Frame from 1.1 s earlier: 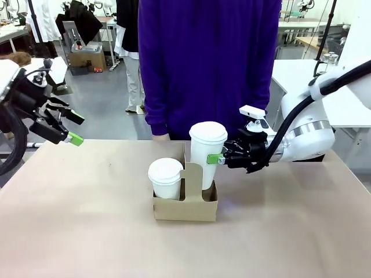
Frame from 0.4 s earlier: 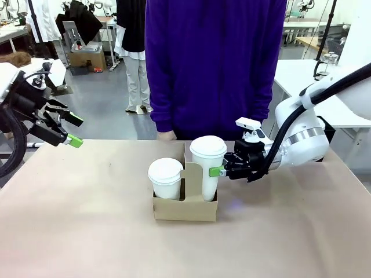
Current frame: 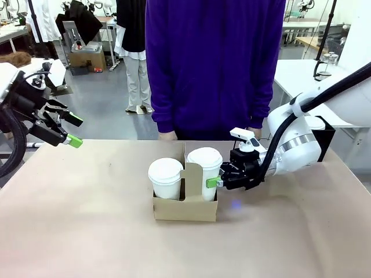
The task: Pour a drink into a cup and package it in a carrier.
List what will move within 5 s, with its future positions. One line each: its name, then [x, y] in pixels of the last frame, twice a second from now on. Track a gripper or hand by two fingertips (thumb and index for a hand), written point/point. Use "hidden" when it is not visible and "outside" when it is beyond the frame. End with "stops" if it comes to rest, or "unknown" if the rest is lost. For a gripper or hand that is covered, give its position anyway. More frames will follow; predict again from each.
white lidded paper cup: [203, 178] [204, 183] [205, 185] [205, 185] [205, 185] [205, 185] [205, 185] [205, 185] [205, 185] [218, 152] [232, 119]
white lidded paper cup: [167, 186] [167, 186] [169, 186] [169, 186] [169, 186] [169, 186] [169, 186] [169, 186] [169, 186] [190, 155] [211, 124]
brown cardboard cup carrier: [185, 189] [186, 189] [188, 189] [188, 189] [188, 189] [188, 189] [188, 189] [188, 189] [188, 189] [204, 159] [220, 129]
hand on the left: [176, 140]/[172, 145] [176, 140]/[172, 145] [177, 139]/[172, 144] [174, 138]/[170, 142] [177, 138]/[172, 142] [177, 138]/[172, 142] [176, 138]/[171, 141] [173, 116]/[169, 120] [191, 152]/[185, 158] [209, 123]/[202, 128] [227, 94]/[220, 98]
robot's right gripper: [194, 173]/[206, 183] [195, 176]/[208, 188] [199, 172]/[213, 188] [224, 160]/[237, 177] [286, 149]/[291, 159] [327, 156]/[325, 162] stops

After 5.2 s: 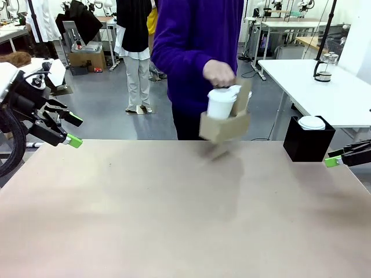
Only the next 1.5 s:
white lidded paper cup: [237, 106] [291, 87] [336, 72] [342, 70]
white lidded paper cup: [220, 111] [273, 89] [317, 71] [329, 71]
brown cardboard cup carrier: [227, 116] [281, 93] [326, 74] [335, 72]
hand on the left: [234, 83]/[227, 86] [293, 66]/[288, 70] [341, 54]/[340, 56] [346, 55]/[354, 55]

